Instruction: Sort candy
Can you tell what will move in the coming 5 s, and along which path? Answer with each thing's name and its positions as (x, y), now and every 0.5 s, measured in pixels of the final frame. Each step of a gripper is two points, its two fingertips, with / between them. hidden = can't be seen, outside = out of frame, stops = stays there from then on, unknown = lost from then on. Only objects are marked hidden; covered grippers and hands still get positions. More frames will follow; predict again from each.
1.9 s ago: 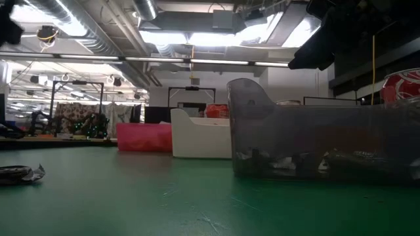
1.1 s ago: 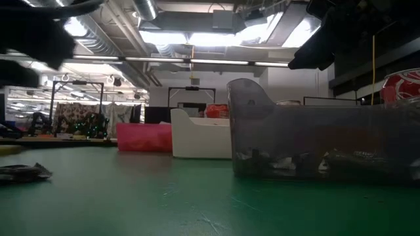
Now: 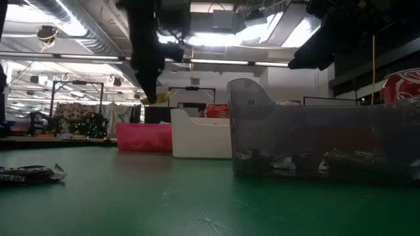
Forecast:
dark brown chocolate bar: (28, 175) (28, 175) (28, 175) (28, 175) (28, 175) (25, 177) (23, 178) (22, 178) (27, 174) (45, 163) (66, 161)
robot's left gripper: (153, 102)/(153, 102) (154, 107)/(155, 108) (157, 106)/(160, 102) (121, 89)/(121, 81) (78, 79)/(74, 61) (45, 140)/(33, 122) (32, 196)/(13, 198) (34, 194)/(21, 201) (52, 190)/(46, 193) (99, 168)/(99, 170) (118, 166)/(120, 167)

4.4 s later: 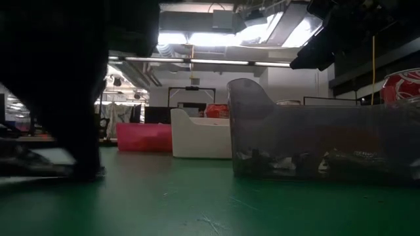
dark brown chocolate bar: (41, 164) (61, 161) (61, 160) (60, 159) (58, 159) (61, 161) (59, 162) (57, 160) (56, 158) (56, 156) (124, 109)
robot's left gripper: (89, 172)/(87, 174) (119, 166)/(120, 167) (109, 167)/(110, 171) (111, 162)/(103, 169) (95, 164)/(86, 170) (73, 161)/(70, 162) (43, 161)/(50, 160) (51, 166)/(70, 165) (50, 183)/(59, 187) (69, 178)/(70, 178) (195, 73)/(196, 71)
robot's right gripper: (300, 55)/(293, 65) (300, 55)/(293, 65) (300, 55)/(293, 65) (300, 55)/(293, 65) (300, 55)/(293, 65) (300, 55)/(293, 65) (300, 55)/(293, 65) (301, 56)/(293, 66) (301, 56)/(293, 65) (300, 54)/(292, 64) outside/(292, 9)

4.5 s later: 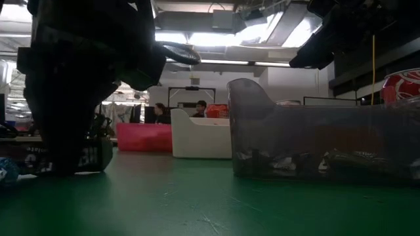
dark brown chocolate bar: (56, 156) (124, 109) (193, 63) (261, 16) (330, 118) (358, 159) stops
blue wrapped candy ball: (5, 173) (5, 173) (5, 173) (5, 173) (5, 173) (5, 173) (5, 173) (5, 173) (5, 173) (25, 166) (82, 138)
robot's left gripper: (69, 178)/(70, 178) (195, 73)/(196, 71) outside (299, 22)/(308, 6) outside (168, 49)/(122, 19) (49, 107)/outside (33, 155)/outside (31, 188)/outside (7, 213)/outside (92, 138)/(92, 138)
robot's right gripper: (300, 54)/(292, 64) outside/(292, 9) outside stops

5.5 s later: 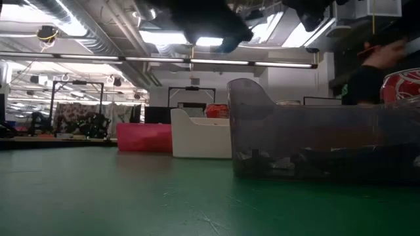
blue wrapped candy ball: (228, 43) hidden hidden hidden hidden hidden (316, 68) (335, 96) hidden hidden hidden
robot's left gripper: (250, 37)/(250, 37) outside outside outside outside outside (270, 5)/outside (253, 23)/(253, 5) (238, 20)/outside outside outside
robot's right gripper: outside outside outside outside outside outside (315, 48)/(315, 48) (327, 80)/(325, 80) (330, 83)/(319, 86) (333, 84)/(320, 88) (337, 83)/(323, 89)

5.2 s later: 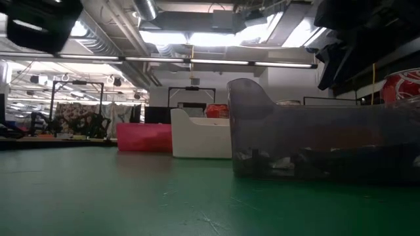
orange candy packet: hidden hidden hidden (12, 176) (181, 69) (226, 82) (223, 95) (223, 107) (223, 111) hidden hidden
robot's left gripper: outside outside outside outside (170, 82)/(166, 81) (229, 82)/(229, 82) (223, 91)/(224, 91) (228, 80)/(232, 80) (195, 10)/(196, 7) outside outside
robot's right gripper: (337, 83)/(323, 89) (338, 83)/(323, 89) (338, 83)/(323, 89) (337, 83)/(323, 88) (336, 82)/(322, 88) (321, 67)/(309, 75) (315, 60)/(303, 69) (298, 35)/(288, 48) outside outside outside

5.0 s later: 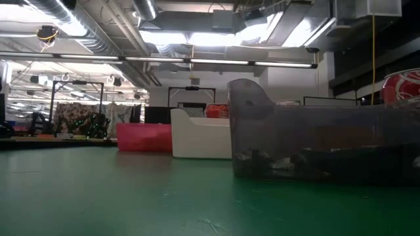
robot's left gripper: outside (101, 23)/(101, 23) (106, 41)/(106, 41) (111, 52)/(111, 52) (112, 58)/(112, 58) stops
robot's right gripper: outside outside (352, 24)/(352, 24) (341, 55)/(341, 55) (345, 53)/(345, 54) (350, 53)/(350, 53) (350, 53)/(350, 53) (350, 52)/(350, 52) (343, 56)/(342, 56) stops

